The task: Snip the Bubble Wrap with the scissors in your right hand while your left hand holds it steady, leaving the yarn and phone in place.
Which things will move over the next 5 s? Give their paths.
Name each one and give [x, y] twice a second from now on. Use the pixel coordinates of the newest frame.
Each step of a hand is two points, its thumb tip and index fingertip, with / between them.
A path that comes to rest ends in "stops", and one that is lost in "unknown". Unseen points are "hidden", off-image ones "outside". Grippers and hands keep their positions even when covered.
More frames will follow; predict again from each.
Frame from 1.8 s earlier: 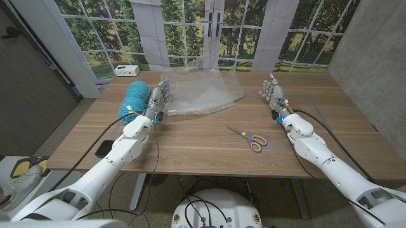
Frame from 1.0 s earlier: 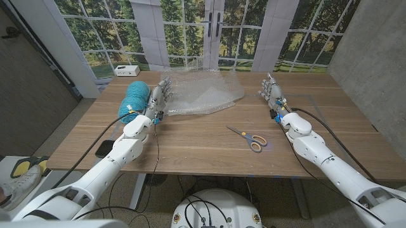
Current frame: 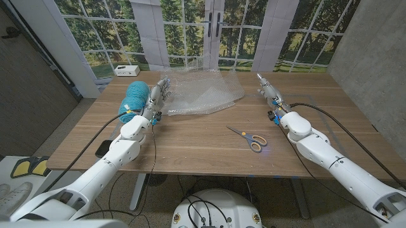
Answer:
left robot hand: [167, 78]/[169, 80] [167, 77]/[168, 80] [165, 78]/[167, 79] [164, 79]/[165, 78] [161, 79]/[163, 78] [159, 79]/[161, 79] stops
right robot hand: [258, 74]/[261, 79] [260, 77]/[265, 79] [256, 80]/[263, 79] [253, 82]/[262, 79] [250, 84]/[261, 79] [247, 88]/[260, 80] [245, 91]/[260, 81] [244, 94]/[259, 83] [243, 97]/[259, 84] [242, 100]/[259, 86] [242, 102]/[259, 88]

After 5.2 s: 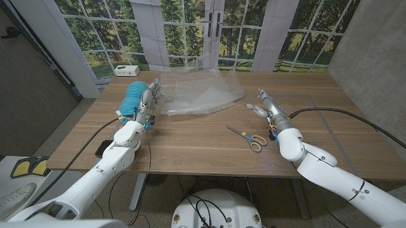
right robot hand: [242, 103]/[259, 89] [243, 105]/[261, 90] [243, 108]/[260, 91] [243, 110]/[259, 92] [243, 113]/[259, 95] [243, 115]/[257, 97] [243, 118]/[257, 99] [243, 121]/[257, 102] [244, 124]/[257, 105] [245, 127]/[257, 107] [244, 130]/[255, 110]

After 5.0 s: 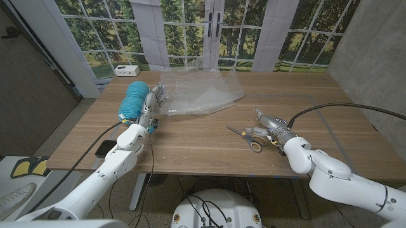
right robot hand: [244, 130]/[255, 110] [244, 133]/[256, 111] [244, 134]/[256, 113] [244, 137]/[251, 116] [244, 138]/[250, 116] [244, 139]/[249, 116] [244, 139]/[249, 117] [244, 140]/[248, 118] stops

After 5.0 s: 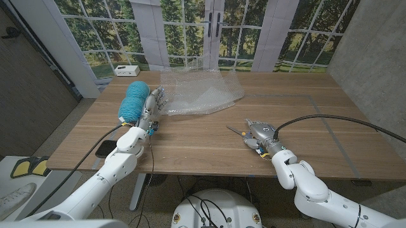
grey and orange scissors: [249, 138] [249, 139] [248, 139] [247, 138] [247, 133] [247, 126] [247, 119] [246, 114] [243, 109] [240, 105] [236, 101]
right robot hand: [244, 139]/[246, 120] [244, 139]/[245, 120] [244, 139]/[243, 120] [245, 138]/[243, 120] [245, 133]/[244, 115] [245, 126]/[245, 109] [245, 119]/[247, 102] [244, 114]/[246, 98] [241, 109]/[244, 97] [239, 104]/[242, 94] [235, 99]/[238, 92]

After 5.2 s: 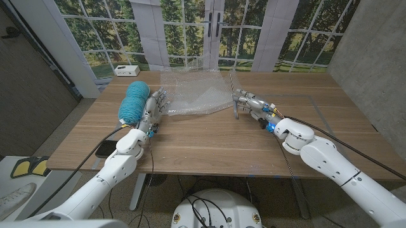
grey and orange scissors: [235, 99] [233, 96] [232, 92] [230, 89] [229, 88] [228, 86] [228, 84] [227, 82] [225, 81] [223, 80] [221, 80]
left robot hand: [162, 89]/[166, 92] [162, 87]/[166, 90] [162, 85]/[166, 88] [163, 84]/[167, 87] [166, 85]/[171, 89] [169, 85]/[173, 89] [173, 85]/[176, 88] [177, 84]/[179, 88] [181, 85]/[183, 88] [186, 87]/[187, 90] [190, 89]/[189, 91]
right robot hand: [233, 98]/[237, 91] [232, 94]/[236, 87] [231, 91]/[235, 83] [230, 88]/[233, 80] [229, 87]/[232, 79] [228, 86]/[231, 78] [227, 84]/[231, 76] [226, 82]/[230, 75] [225, 80]/[229, 73] [223, 79]/[227, 72] [220, 79]/[225, 72]

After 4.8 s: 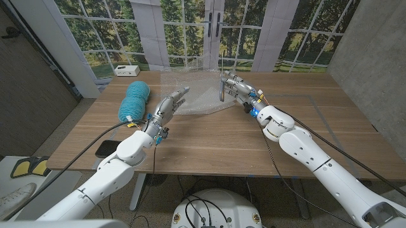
grey and orange scissors: [222, 80] [220, 80] [218, 80] [216, 81] [214, 83] [213, 84] [210, 84] [209, 85] stops
left robot hand: [188, 88]/[188, 91] [193, 89]/[191, 92] [197, 91]/[193, 94] [201, 93]/[196, 95] [203, 94]/[198, 96] [203, 94]/[199, 97] [204, 96]/[200, 98] [205, 97]/[200, 99] [206, 98]/[202, 99] [207, 98]/[203, 101] [208, 99]/[206, 103]
right robot hand: [221, 79]/[226, 72] [219, 79]/[223, 72] [217, 79]/[219, 72] [215, 79]/[217, 72] [214, 81]/[216, 74] [212, 82]/[214, 74] [210, 83]/[213, 75] [209, 83]/[211, 75] [208, 84]/[211, 75] stops

